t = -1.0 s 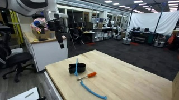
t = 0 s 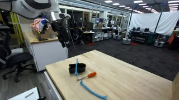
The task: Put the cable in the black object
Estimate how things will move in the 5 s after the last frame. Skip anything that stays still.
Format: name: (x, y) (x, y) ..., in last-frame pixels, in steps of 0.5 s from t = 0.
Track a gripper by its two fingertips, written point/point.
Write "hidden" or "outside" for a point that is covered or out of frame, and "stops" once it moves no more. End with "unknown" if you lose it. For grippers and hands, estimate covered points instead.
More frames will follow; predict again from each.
blue cable: (76, 68) (76, 68) (76, 68) (76, 68) (76, 68) (76, 68) (76, 68) (76, 67) (78, 66) (81, 63) (85, 57)
gripper: (69, 47)/(65, 47) (81, 52)/(73, 53) (80, 54)/(71, 55) (82, 58)/(73, 61) (81, 60)/(73, 63) (81, 63)/(73, 65) (81, 65)/(73, 67) (80, 67)/(74, 68) (78, 67)/(77, 67) (79, 63)/(78, 63) (85, 58)/(84, 58)

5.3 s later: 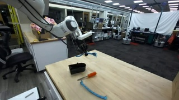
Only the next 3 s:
blue cable: (87, 54) (89, 52) (89, 51) (89, 53) (88, 55) (87, 59) (85, 63)
gripper: (87, 55)/(87, 56) (90, 53)/(89, 53) (90, 52)/(90, 53) (91, 52)/(91, 52) (90, 55)/(90, 56) (88, 59)/(88, 60) (85, 63)/(86, 63)

